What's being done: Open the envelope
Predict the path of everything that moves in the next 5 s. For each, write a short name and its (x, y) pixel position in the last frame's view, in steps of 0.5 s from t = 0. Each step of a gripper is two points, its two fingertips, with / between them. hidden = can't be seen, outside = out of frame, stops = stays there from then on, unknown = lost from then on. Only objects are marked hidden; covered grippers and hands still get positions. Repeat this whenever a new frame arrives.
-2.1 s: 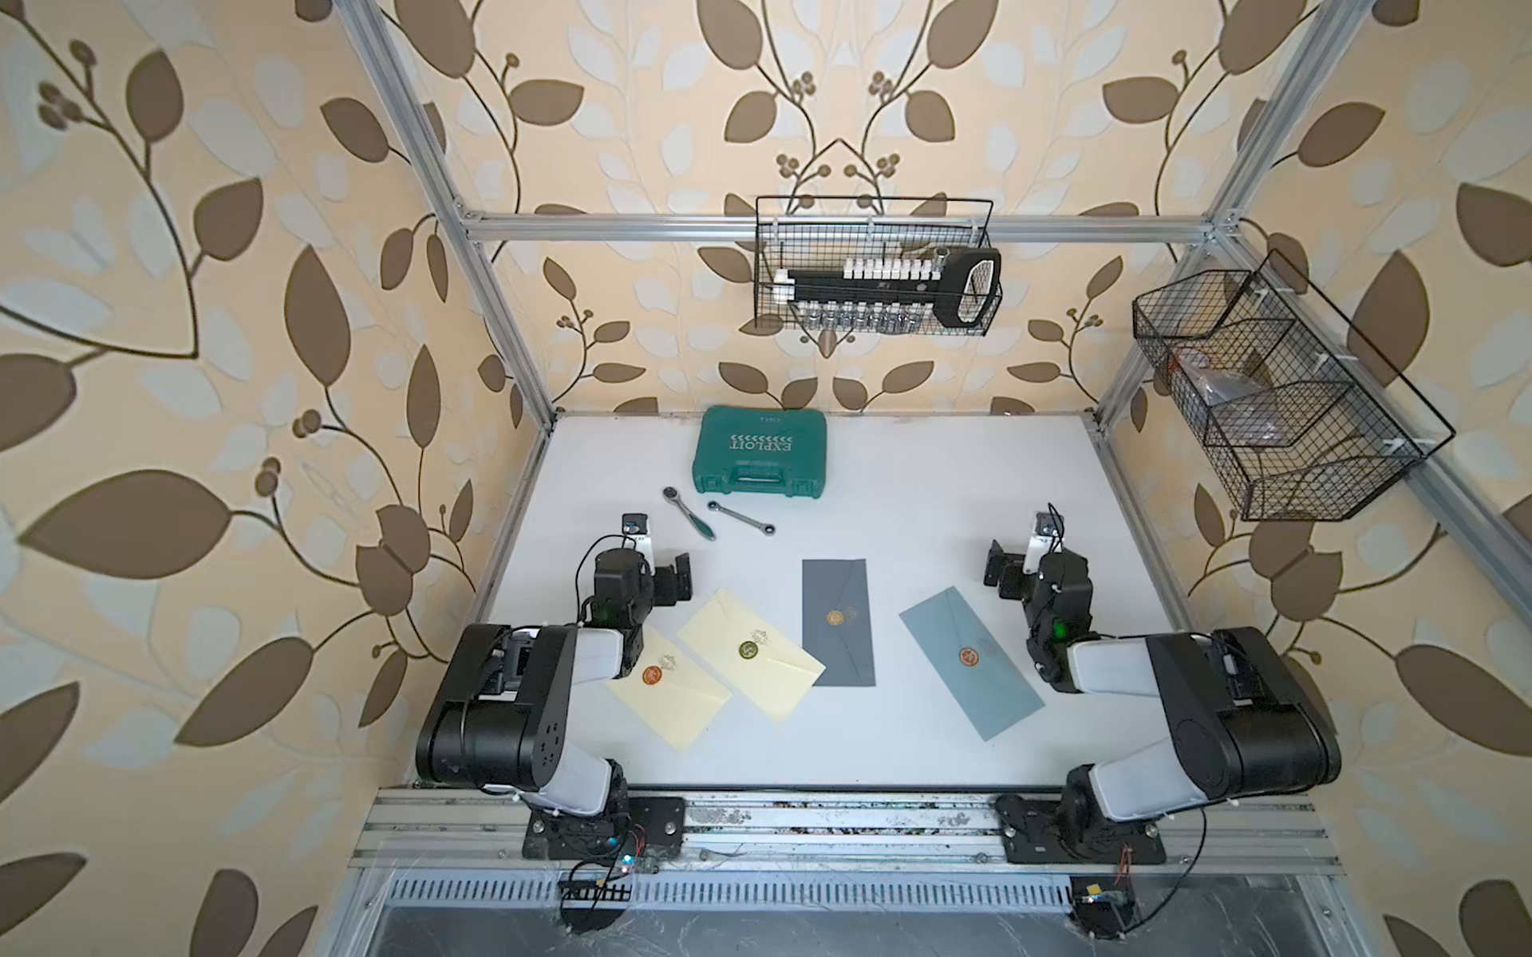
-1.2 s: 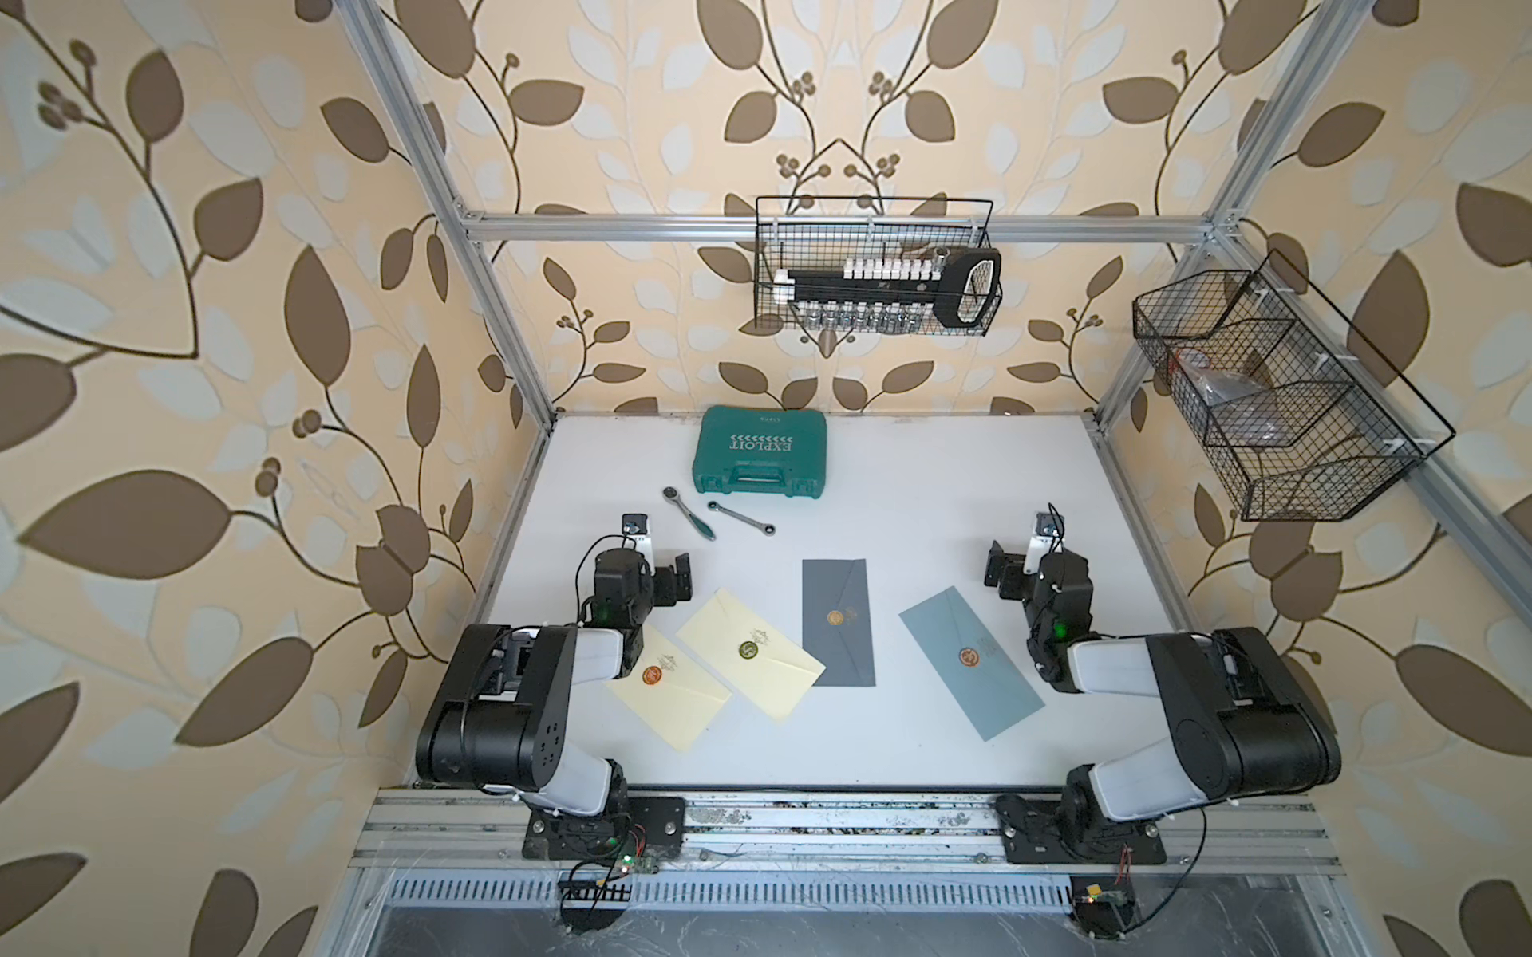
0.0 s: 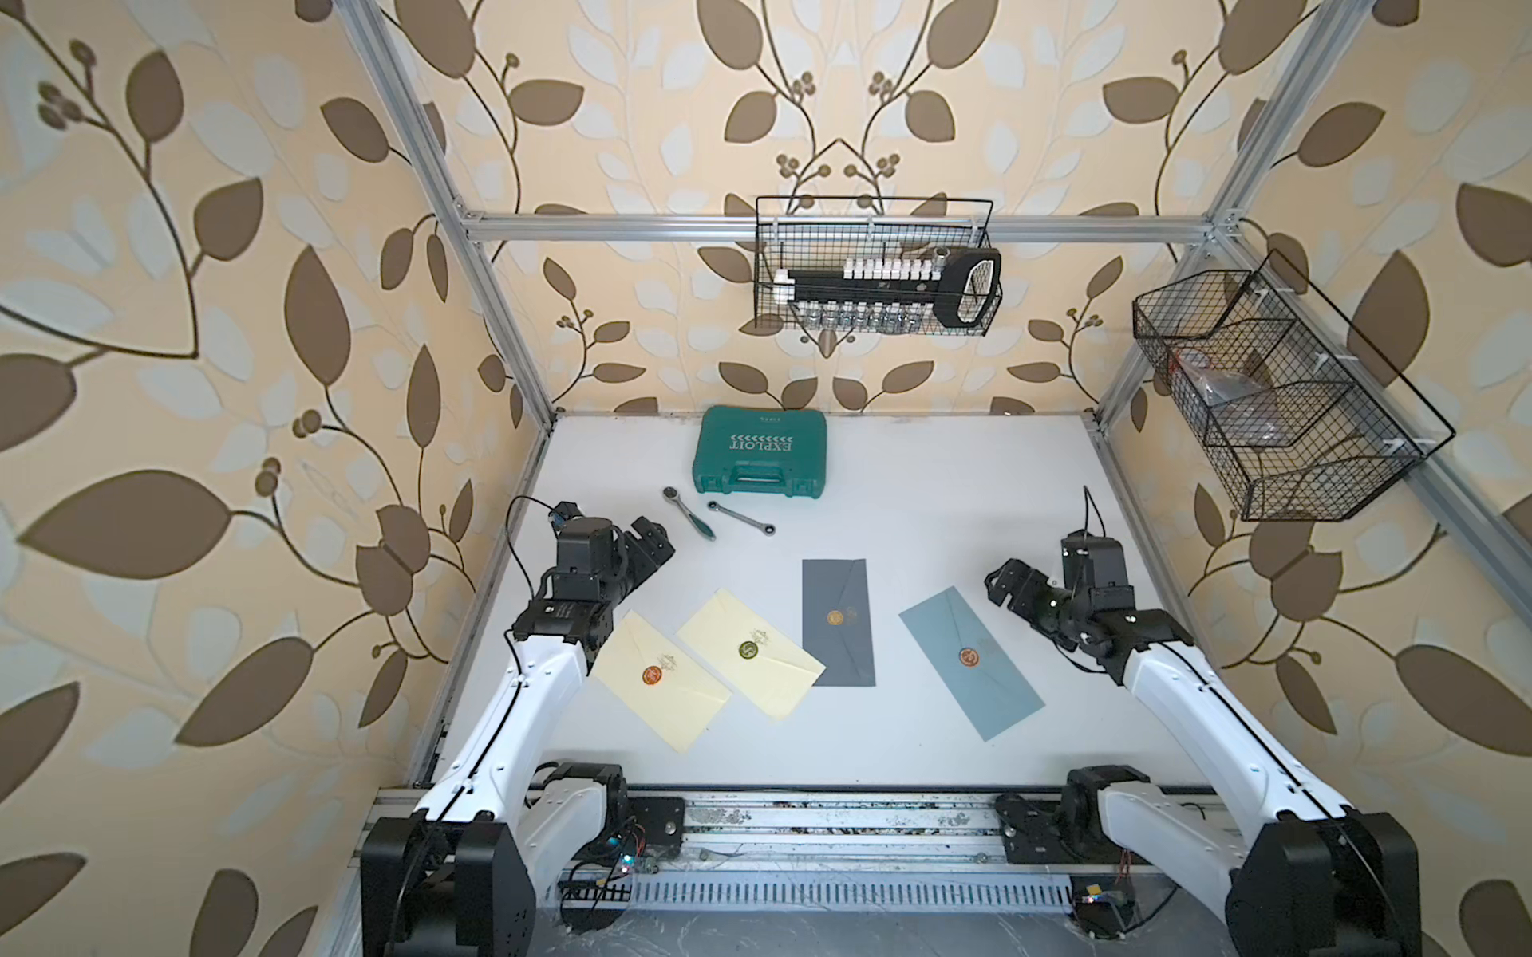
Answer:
dark grey envelope: (835, 622) (835, 622) (835, 622) (835, 622) (832, 621) (798, 603) stops
robot's left gripper: (618, 569)/(662, 530) (727, 606)/(771, 583) (843, 641)/(897, 642) (857, 657)/(914, 662) (847, 653)/(904, 653) (823, 631)/(877, 624) (791, 673)/(847, 663) (759, 677)/(816, 662) (725, 672)/(780, 649) (703, 658)/(758, 635) (727, 628)/(781, 609)
robot's right gripper: (988, 579)/(1037, 612) (947, 615)/(989, 641) (948, 633)/(990, 663) (947, 636)/(990, 667) (946, 636)/(990, 667) (945, 635)/(988, 665) (947, 637)/(990, 667) (962, 645)/(1012, 678) (959, 644)/(1007, 679) (940, 639)/(980, 675) (922, 648)/(962, 680)

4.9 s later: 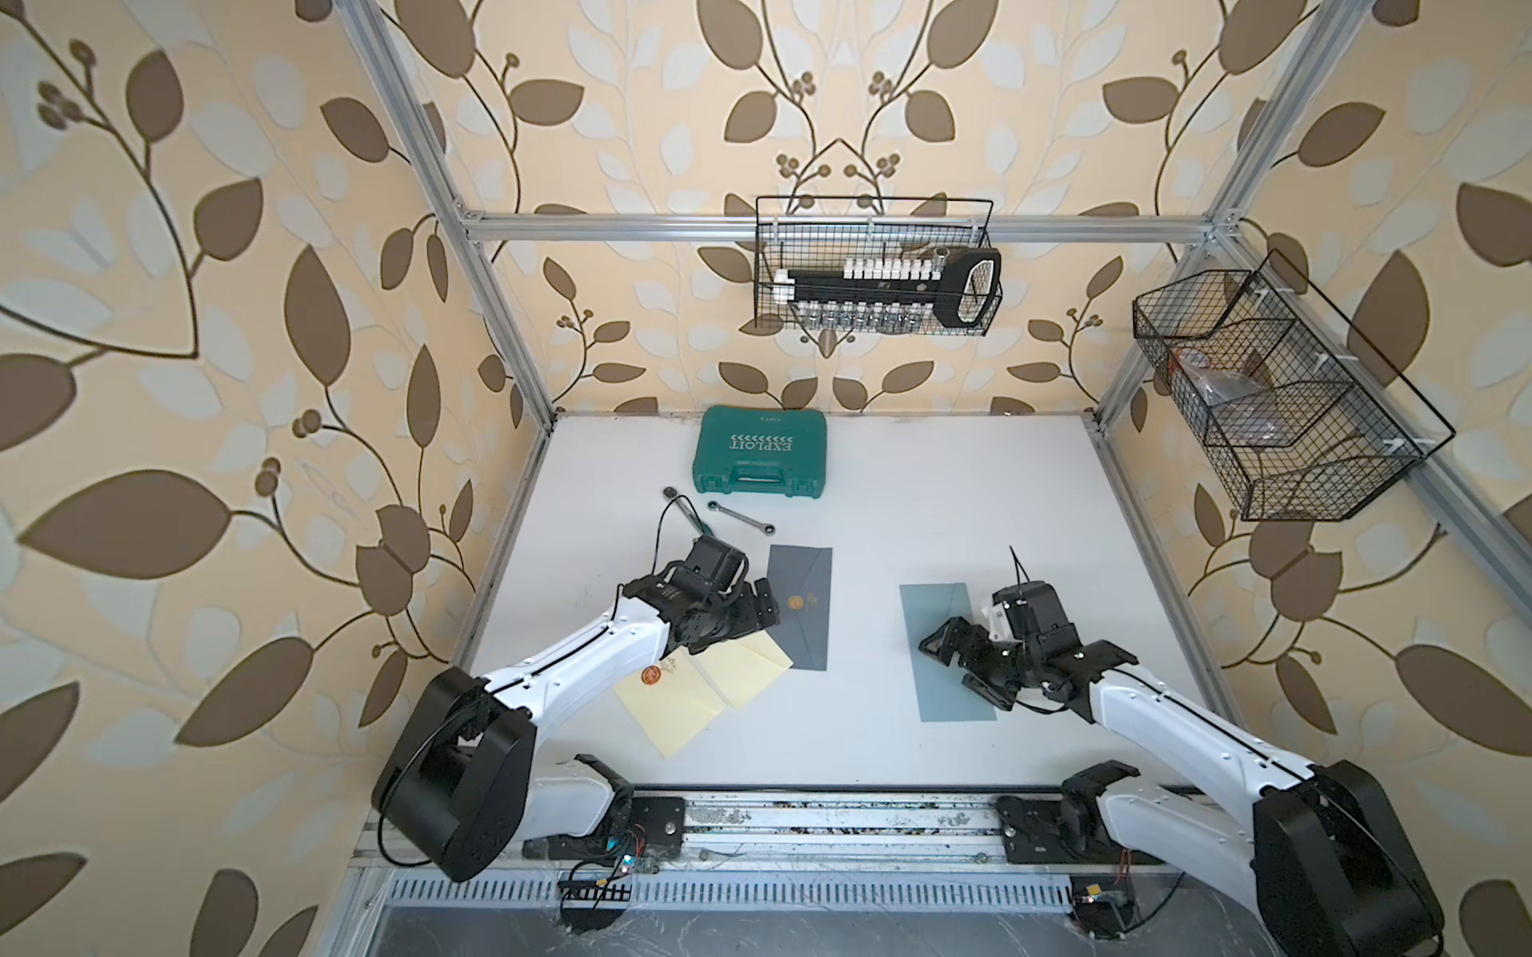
light blue envelope: (948, 651) (947, 651) (946, 651) (931, 646) (926, 644) (926, 644) (926, 643) (924, 642) (925, 644) (916, 643) (903, 641)
robot's left gripper: (722, 630)/(776, 610) (727, 631)/(781, 614) (717, 635)/(772, 618) (768, 604)/(824, 592) (855, 637)/(912, 639) (881, 636)/(938, 639) (866, 650)/(923, 653) (858, 640)/(915, 643) (861, 643)/(916, 645) (843, 626)/(898, 627) (863, 638)/(917, 640)
robot's right gripper: (922, 647)/(962, 680) (927, 647)/(971, 679) (944, 639)/(993, 670) (925, 641)/(967, 669) (947, 628)/(990, 658) (948, 629)/(991, 660) (943, 618)/(978, 647) (925, 597)/(952, 622) (939, 615)/(969, 642) (923, 632)/(951, 658) (925, 631)/(957, 657)

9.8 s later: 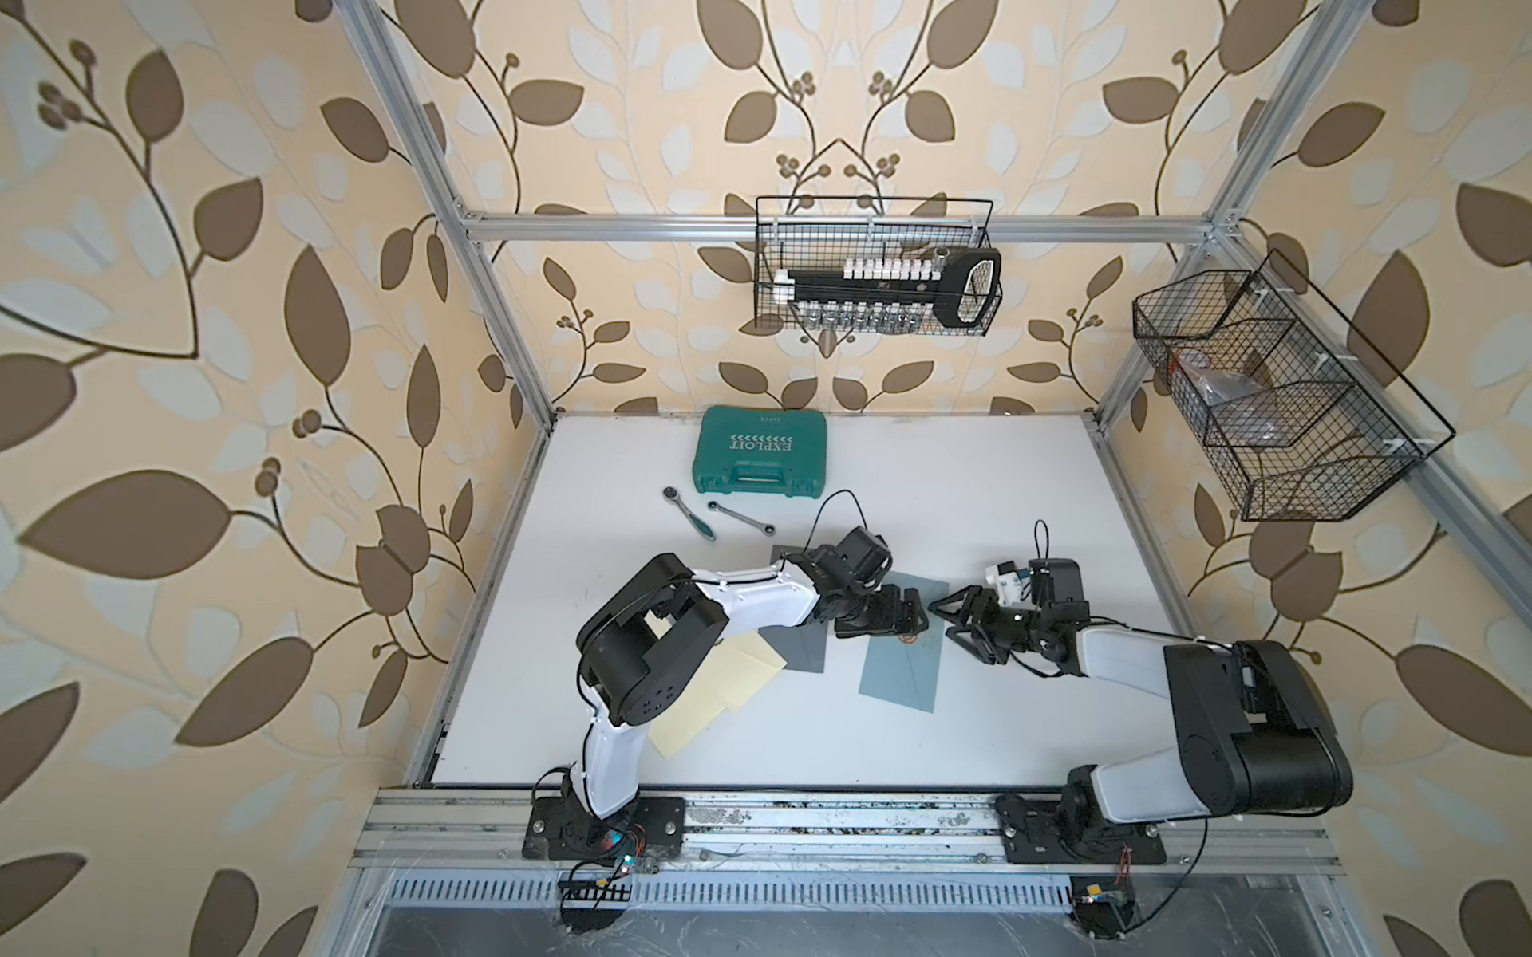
light blue envelope: (903, 641) (903, 641) (905, 642) (907, 643) (906, 643) (905, 641) (905, 641) (906, 639) (914, 628) (913, 596) (895, 590)
robot's left gripper: (878, 629)/(928, 626) (880, 630)/(927, 626) (882, 630)/(928, 626) (882, 630)/(928, 627) (881, 631)/(927, 627) (881, 631)/(927, 628) (881, 632)/(927, 627) (878, 635)/(925, 629) (870, 624)/(919, 618) (833, 563)/(889, 570) (802, 537)/(849, 538)
robot's right gripper: (931, 609)/(947, 634) (930, 609)/(944, 632) (932, 613)/(945, 635) (932, 618)/(942, 638) (930, 618)/(938, 635) (926, 620)/(933, 635) (920, 625)/(926, 637) (921, 625)/(925, 631) (932, 622)/(933, 622) (936, 577)/(937, 577) (914, 573)/(915, 573)

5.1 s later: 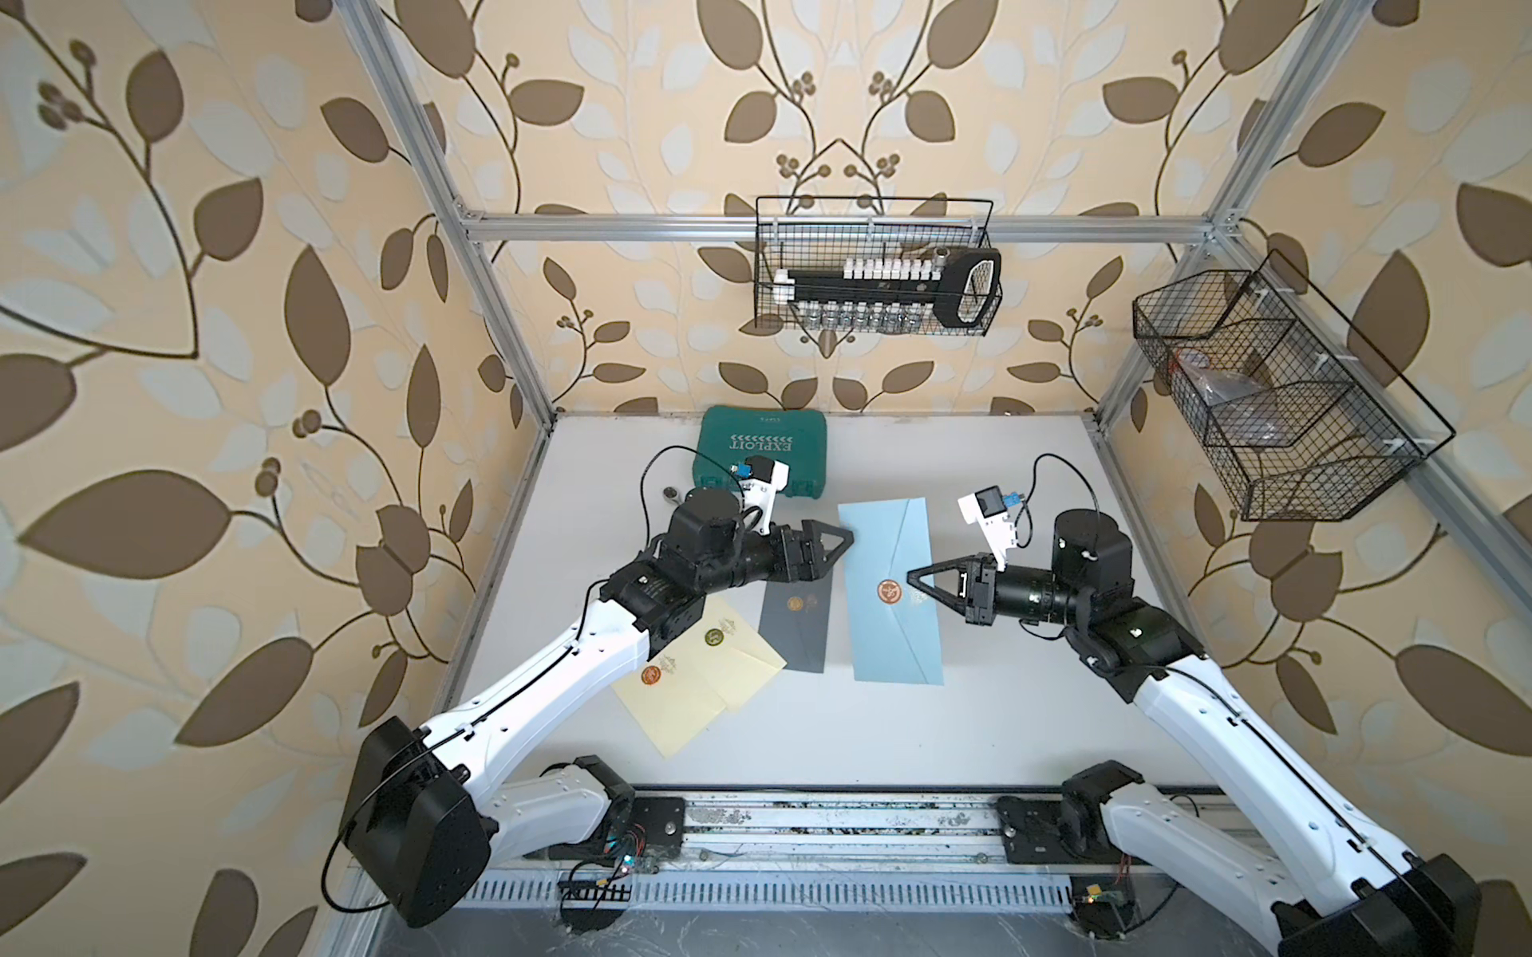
light blue envelope: (891, 591) (883, 596) (878, 592) (872, 581) (867, 574) (864, 580) (859, 590) (856, 601) (861, 609) stops
robot's left gripper: (807, 538)/(852, 538) (837, 549)/(867, 548) (849, 547)/(868, 547) (850, 535)/(861, 537) (843, 534)/(847, 535) (831, 540)/(832, 540) (863, 566)/(864, 567) (855, 575)/(856, 575) stops
robot's right gripper: (909, 577)/(910, 577) (903, 582)/(904, 582) (898, 579)/(899, 579) (893, 564)/(894, 563) (889, 554)/(889, 554) (895, 550)/(903, 545) (943, 529)/(986, 545) (927, 565)/(966, 586) (907, 584)/(954, 596) (899, 590)/(950, 598) (888, 592)/(940, 601)

